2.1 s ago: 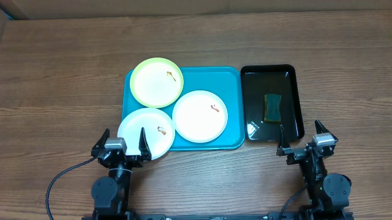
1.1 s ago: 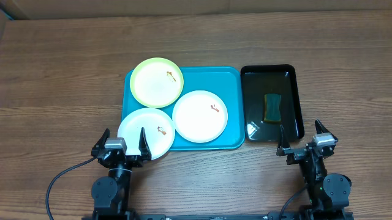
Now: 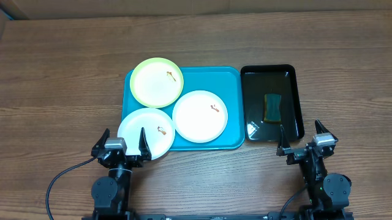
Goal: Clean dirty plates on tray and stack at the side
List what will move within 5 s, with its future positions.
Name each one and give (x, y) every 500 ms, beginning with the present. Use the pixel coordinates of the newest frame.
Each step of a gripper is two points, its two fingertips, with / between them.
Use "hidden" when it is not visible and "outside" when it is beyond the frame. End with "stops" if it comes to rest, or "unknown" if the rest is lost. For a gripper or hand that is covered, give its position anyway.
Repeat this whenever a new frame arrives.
robot's left gripper: (109, 130)/(142, 128) (109, 130)/(142, 128) (109, 130)/(142, 128) (109, 130)/(142, 128) (116, 128)/(148, 129) (122, 119)/(155, 118) (152, 108)/(168, 104) (173, 119)/(194, 120) (172, 118)/(198, 119) (171, 117)/(199, 118) (170, 114)/(188, 114)
robot's right gripper: (280, 128)/(314, 121) (280, 128)/(314, 121) (280, 128)/(314, 121) (280, 128)/(314, 121) (280, 128)/(314, 121) (280, 128)/(314, 121) (280, 128)/(314, 121) (280, 128)/(314, 121) (278, 127)/(312, 118) (284, 122)/(320, 112) (269, 109)/(299, 105)

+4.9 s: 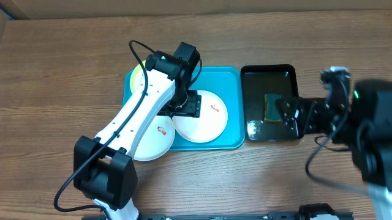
pinkish-white plate: (200, 117) (200, 117) (202, 116) (206, 114) (206, 114) (206, 113) (203, 112) (203, 112) (204, 112) (207, 112) (209, 112)
pale blue plate: (146, 134) (146, 134) (149, 132) (152, 129) (153, 129) (152, 129) stops
robot's left gripper: (170, 114)/(193, 115) (168, 117)/(186, 117) (168, 119)/(183, 119) (170, 119)/(183, 118) (176, 101)/(188, 101) (179, 109)/(188, 109) (180, 111)/(187, 111) (176, 101)/(185, 102) (176, 109)/(182, 109) (179, 105)/(182, 105) (183, 107)/(186, 107)
robot's right gripper: (274, 108)/(306, 104) (269, 110)/(291, 111) (276, 111)/(295, 113) (277, 111)/(297, 113) (275, 110)/(296, 112) (270, 113)/(292, 115) (269, 119)/(290, 121) (269, 119)/(290, 121) (270, 119)/(289, 120) (268, 123)/(288, 126) (263, 121)/(283, 125)

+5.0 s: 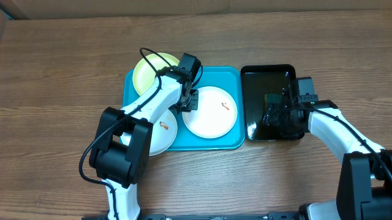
green and yellow sponge: (273, 108) (273, 108) (273, 109) (271, 110) (270, 111) (270, 111) (271, 109) (271, 105) (273, 104) (274, 103) (238, 99)
robot's right gripper: (263, 121)/(283, 125) (268, 117)/(278, 119) (267, 120)/(272, 121) (262, 109)/(281, 112) (269, 108)/(275, 109) (265, 115)/(278, 116) (272, 116)/(273, 116) (271, 108)/(271, 108) (271, 107)/(272, 107) (274, 106)/(274, 106) (240, 97)/(241, 97)

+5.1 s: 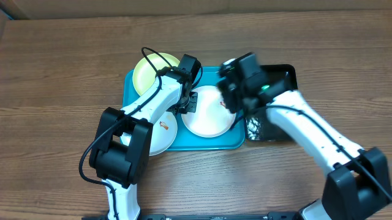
pinkish-white plate: (208, 111) (208, 112) (208, 112) (207, 113) (206, 113) (206, 114) (205, 111) (202, 104) (200, 92) (216, 73) (249, 67)
green and yellow sponge: (229, 98) hidden hidden (217, 111) (238, 106) (266, 100) (281, 100) (280, 107) (279, 111) stops
robot's left gripper: (182, 109)/(182, 109) (181, 109)/(181, 109) (181, 110)/(181, 110) (181, 110)/(181, 110) (181, 110)/(181, 110) (181, 110)/(181, 110) (181, 106)/(181, 106) (179, 97)/(179, 97) (174, 86)/(174, 86) (191, 69)/(192, 69) (225, 61)/(225, 61)
robot's right gripper: (231, 98)/(231, 98) (230, 101)/(230, 101) (231, 105)/(231, 105) (220, 114)/(220, 114) (218, 107)/(218, 107) (272, 99)/(272, 99) (279, 105)/(279, 105) (269, 112)/(289, 113) (275, 93)/(302, 97) (314, 87)/(339, 100) (316, 87)/(341, 100)

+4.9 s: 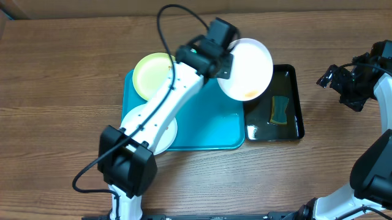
pinkish-white plate: (244, 69) (271, 57) (266, 53) (253, 59) (204, 59) (110, 69) (99, 83) (88, 97) stops
robot's left gripper: (219, 63)/(220, 63) (247, 56)/(247, 56) (247, 50)/(247, 50) (230, 56)/(231, 56) (169, 55)/(169, 55) (73, 86)/(73, 86) (64, 108)/(64, 108) (70, 123)/(88, 103) (120, 124)/(138, 116) (119, 129)/(134, 123) (124, 137)/(138, 131)

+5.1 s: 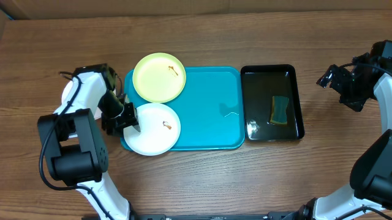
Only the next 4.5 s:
pale blue plate: (152, 129) (169, 128) (203, 117) (202, 117) (201, 117) (200, 116) (198, 113) stops
robot's left gripper: (126, 136)/(140, 131) (144, 132)/(159, 130) (176, 131)/(192, 131) (174, 126)/(187, 126) (173, 122)/(179, 122) (172, 118)/(172, 118) (170, 116)/(171, 116) (167, 115)/(172, 116) (163, 119)/(179, 120) (162, 119)/(180, 121)
robot's right gripper: (316, 87)/(341, 100) (316, 87)/(341, 100) (316, 87)/(341, 100) (316, 87)/(341, 100) (316, 86)/(341, 100) (299, 80)/(316, 96) (272, 109)/(295, 114) (268, 121)/(291, 123) (272, 129)/(279, 130) (271, 118)/(292, 120)

